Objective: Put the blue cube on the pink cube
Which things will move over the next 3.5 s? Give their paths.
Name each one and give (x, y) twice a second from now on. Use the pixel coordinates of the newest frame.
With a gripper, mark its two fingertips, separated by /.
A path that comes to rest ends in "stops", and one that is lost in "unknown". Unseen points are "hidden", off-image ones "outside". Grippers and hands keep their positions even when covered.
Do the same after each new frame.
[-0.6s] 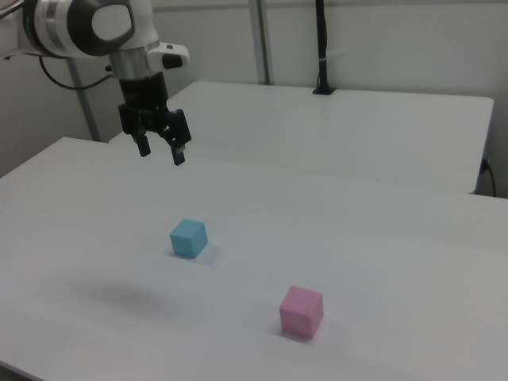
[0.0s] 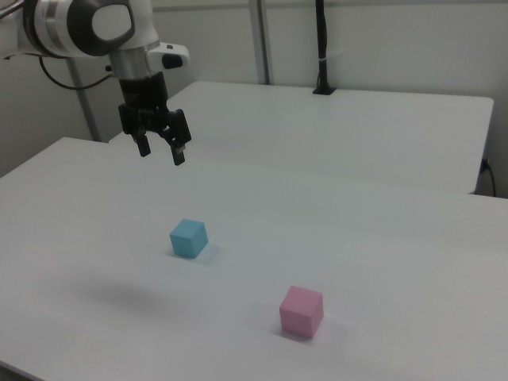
blue cube: (189, 238) (189, 238) (189, 238) (193, 235) (200, 231) (224, 243) (255, 262) (287, 280)
gripper: (179, 163)/(147, 155) (178, 178)/(147, 172) (182, 215)/(153, 211) (195, 234)/(166, 231) (201, 236)/(183, 234) (268, 243)/(246, 239) (315, 288)/(288, 284) (322, 285)/(280, 279)

